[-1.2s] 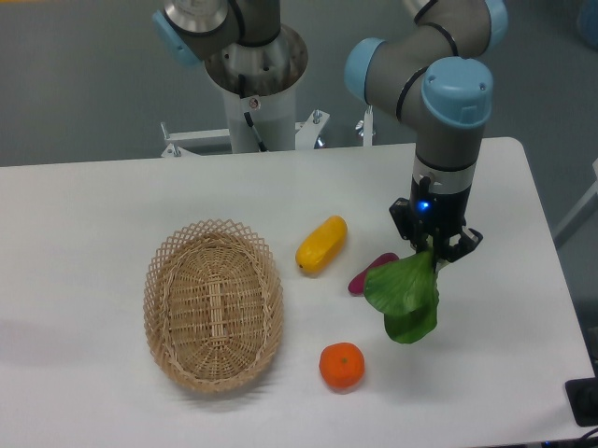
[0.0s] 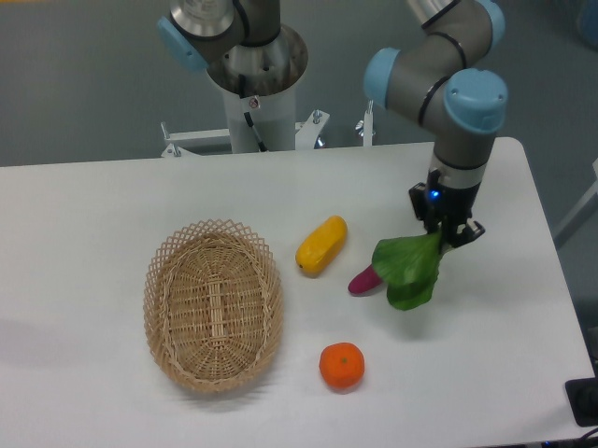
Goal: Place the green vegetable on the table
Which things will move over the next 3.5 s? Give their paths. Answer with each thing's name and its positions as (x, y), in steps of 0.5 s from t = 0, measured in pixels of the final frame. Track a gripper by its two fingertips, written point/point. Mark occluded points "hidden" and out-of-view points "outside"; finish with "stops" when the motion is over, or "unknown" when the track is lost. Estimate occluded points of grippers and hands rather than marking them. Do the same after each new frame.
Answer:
green leafy vegetable: (412, 266) (427, 251) (422, 251) (427, 259) stops
gripper: (443, 250)/(430, 239) (462, 238)/(451, 227) (454, 237)/(440, 223) (468, 245)/(436, 213) (485, 249)/(443, 222) (520, 260)/(465, 238) (536, 228)/(479, 206) (547, 201)/(493, 176)

